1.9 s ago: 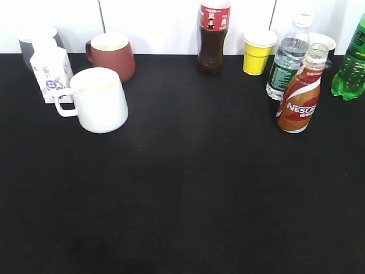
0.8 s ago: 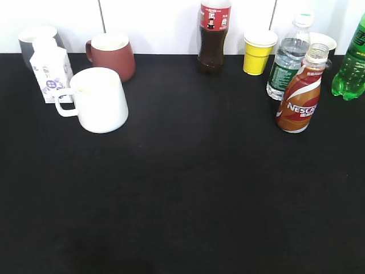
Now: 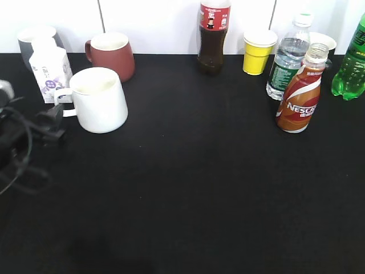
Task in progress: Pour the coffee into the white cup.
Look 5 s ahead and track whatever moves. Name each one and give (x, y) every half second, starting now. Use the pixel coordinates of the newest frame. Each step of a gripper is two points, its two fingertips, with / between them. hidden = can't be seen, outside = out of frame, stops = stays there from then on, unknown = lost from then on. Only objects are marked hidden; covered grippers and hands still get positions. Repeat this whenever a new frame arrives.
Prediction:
white mug: (97, 100) (97, 100) (101, 96) (119, 90) (131, 108) (130, 109) (130, 109) (130, 111) (144, 118) (210, 114) (274, 96)
Nescafe coffee bottle: (301, 92) (301, 92) (301, 92) (301, 92) (301, 92) (301, 92) (301, 92) (302, 91) (309, 73) (334, 35) (354, 21)
robot's left gripper: (25, 105)/(57, 109) (36, 98)/(66, 99) (67, 92)/(70, 93) (100, 65)/(102, 65) (114, 75)/(116, 76) (113, 75)/(115, 76) (113, 78)/(115, 79) (113, 78)/(115, 79) (113, 81)/(115, 82) (214, 65)/(215, 66) (253, 54)/(255, 55)
robot's right gripper: outside outside outside outside outside (357, 90)/outside (308, 123)/(340, 117) (282, 108)/(309, 101) (278, 102)/(300, 95) (316, 30)/(345, 5) (328, 32)/outside

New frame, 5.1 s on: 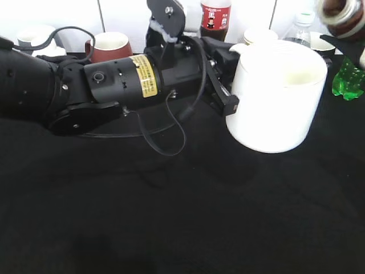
white mug: (274, 96) (275, 99) (276, 101) (278, 103) (277, 104) (202, 74) (124, 98) (129, 102) stops
Nescafe coffee bottle: (354, 23) (354, 13) (354, 10) (354, 12) (356, 9) (345, 11) (344, 20) (344, 21) (347, 30) (337, 57) (327, 84)
robot's left gripper: (254, 53)/(256, 54) (257, 55)/(259, 56) (259, 53)/(261, 55) (260, 55)/(262, 57) (260, 56)/(262, 58) (185, 36)/(187, 37) (101, 87)/(103, 87) (104, 80)/(113, 83) (72, 90)/(86, 95) (68, 74)/(83, 82) (63, 100)/(78, 105)
robot's right gripper: (326, 31)/outside (329, 8)/outside (329, 12)/outside (331, 11)/outside (331, 11)/outside outside (322, 9)/(349, 1) (322, 9)/(349, 0) (319, 49)/(347, 41) (299, 106)/(324, 102) (319, 125)/(353, 121)

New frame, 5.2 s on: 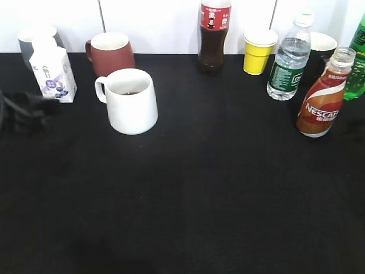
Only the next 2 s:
robot's left gripper: (32, 103)/(55, 105) outside stops
robot's right gripper: (353, 127)/outside outside stops

